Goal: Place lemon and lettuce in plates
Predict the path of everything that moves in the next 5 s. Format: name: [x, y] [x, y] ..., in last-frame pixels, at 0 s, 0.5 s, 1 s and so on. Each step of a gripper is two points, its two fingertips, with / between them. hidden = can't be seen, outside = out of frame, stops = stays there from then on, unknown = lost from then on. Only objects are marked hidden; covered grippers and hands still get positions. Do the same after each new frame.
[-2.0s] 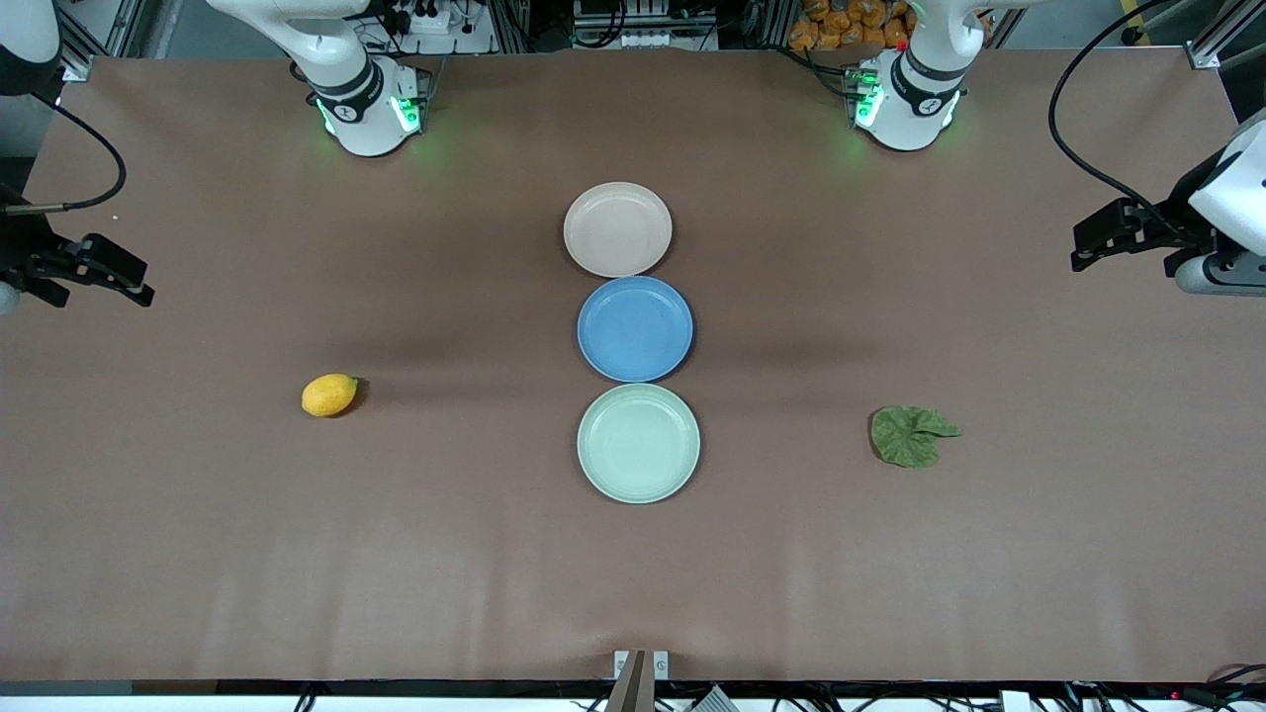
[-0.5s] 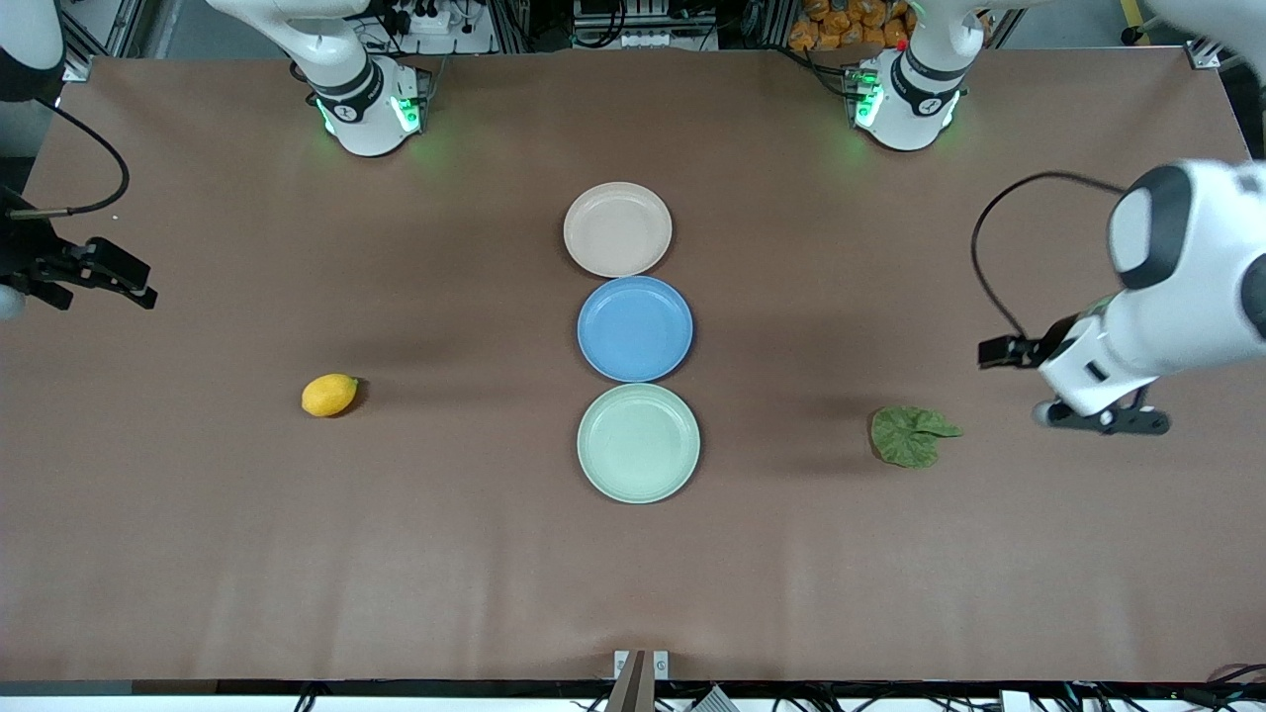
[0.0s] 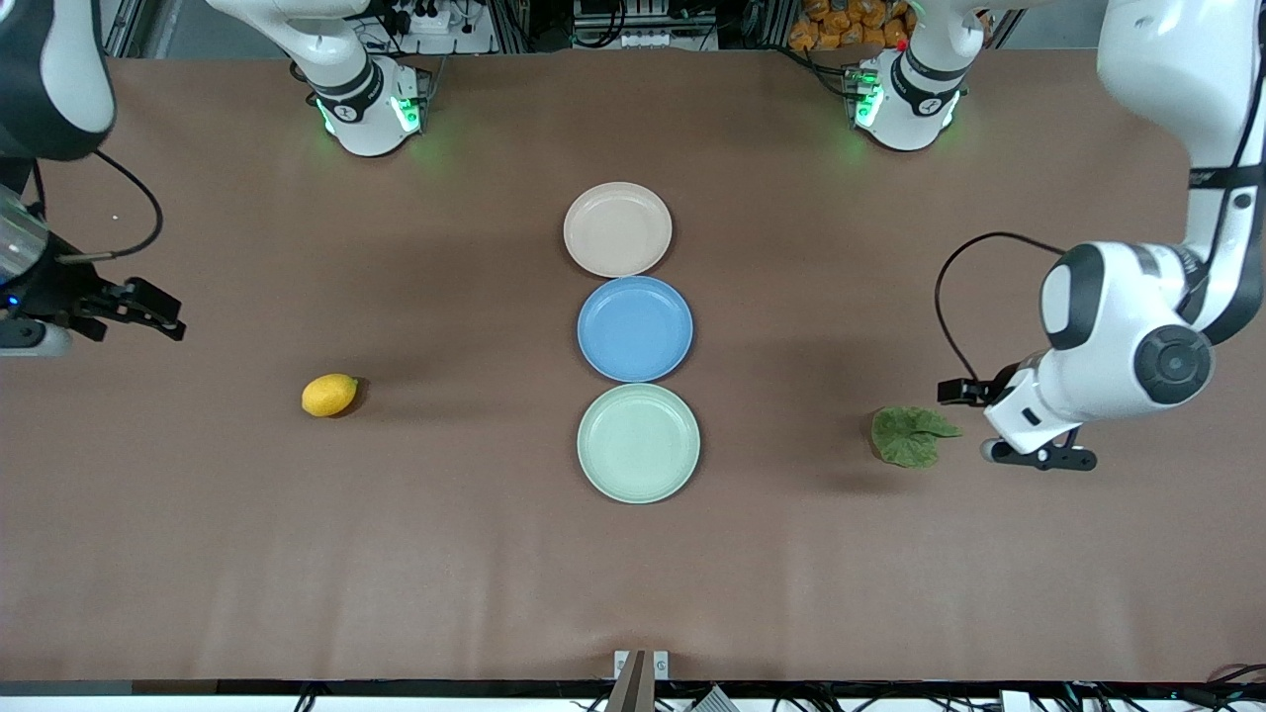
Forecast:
green lettuce leaf: [910, 435] [910, 435] [910, 435] [910, 435] [922, 439] [919, 442] [860, 439] [780, 433] [692, 443] [656, 442] [647, 443]
robot's left gripper: [944, 400]/[1003, 405] [911, 418]/[965, 425] [899, 422]/[951, 428] [894, 425]/[944, 431] [918, 431]/[935, 433] [920, 436]/[923, 436] [888, 441]/[891, 441] [788, 429]/[791, 429] [688, 440]/[691, 440] [649, 436]/[653, 435] [637, 436]/[666, 430]
robot's right gripper: [107, 334]/[179, 334] [147, 367]/[214, 366] [179, 392]/[242, 392] [206, 398]/[266, 396] [216, 401]/[275, 399] [224, 404]/[282, 403] [242, 417]/[297, 418] [286, 404]/[328, 415] [308, 379]/[347, 396] [302, 388]/[341, 406] [307, 395]/[338, 408]

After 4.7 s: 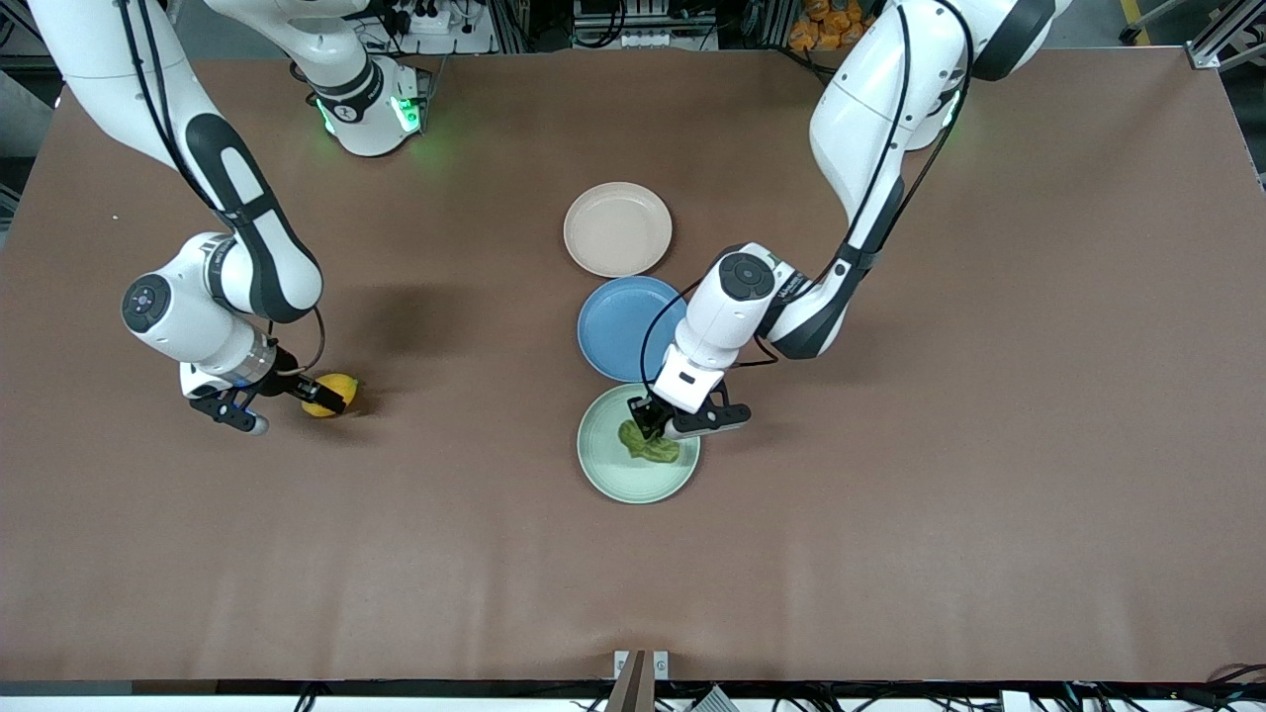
yellow lemon: [328, 396] [349, 384] [370, 373] [454, 326] [538, 277] [593, 230] [611, 209] stops
robot's left gripper: [642, 433]/[654, 431] [641, 437]/[670, 431] [693, 446]/[727, 436] [784, 443]/[831, 432] [893, 426]/[960, 422] [955, 382]/[1030, 383] [998, 327]/[1079, 327] [1048, 286]/[1134, 288] stops
robot's right gripper: [301, 391]/[340, 408] [307, 396]/[339, 407] [350, 381]/[384, 388] [411, 335]/[447, 346] [520, 274]/[555, 289] [569, 224]/[605, 238] [590, 202]/[625, 215] [587, 204]/[631, 224] [543, 253]/[589, 273] [439, 317]/[486, 336] [351, 341]/[404, 349]

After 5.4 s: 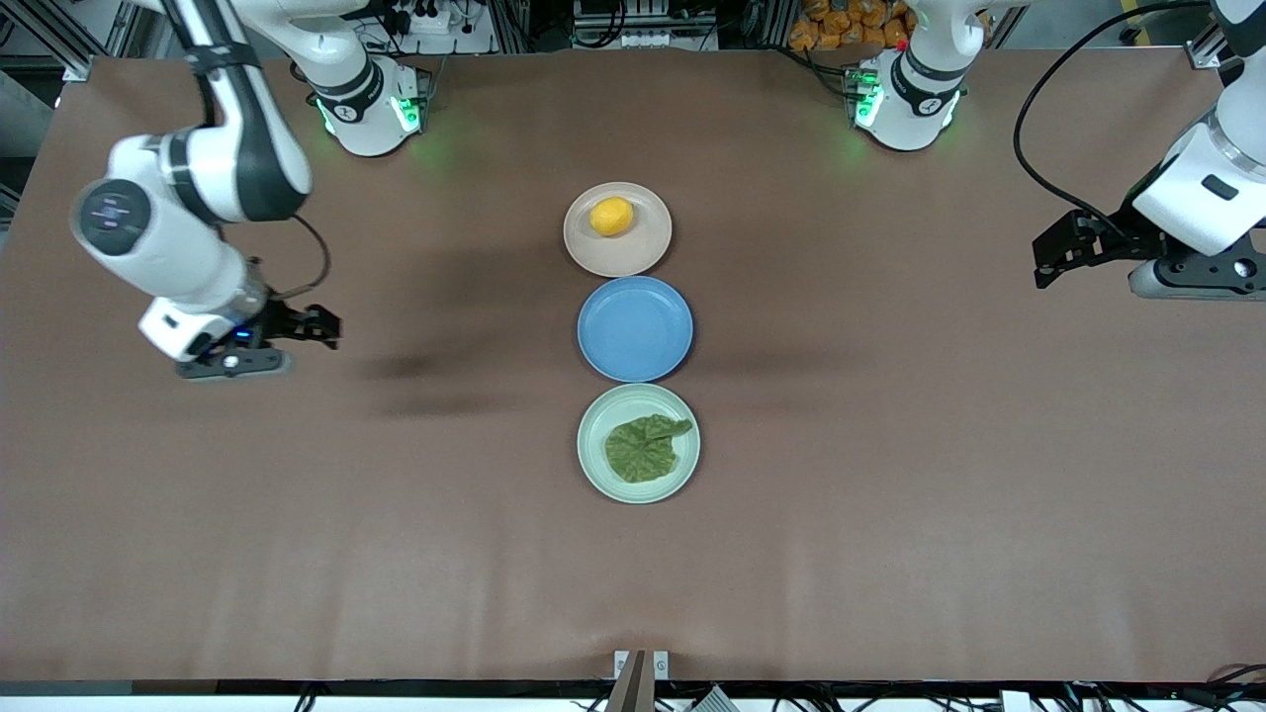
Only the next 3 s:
robot's left gripper: [1041, 282]/[1127, 285] [1032, 277]/[1119, 281] [1048, 275]/[1136, 279] [1067, 275]/[1155, 276] stops
robot's right gripper: [272, 350]/[333, 344] [201, 336]/[272, 326] [132, 309]/[215, 294] [100, 305]/[181, 283] [88, 305]/[170, 285] [79, 305]/[160, 287] [72, 305]/[155, 287]

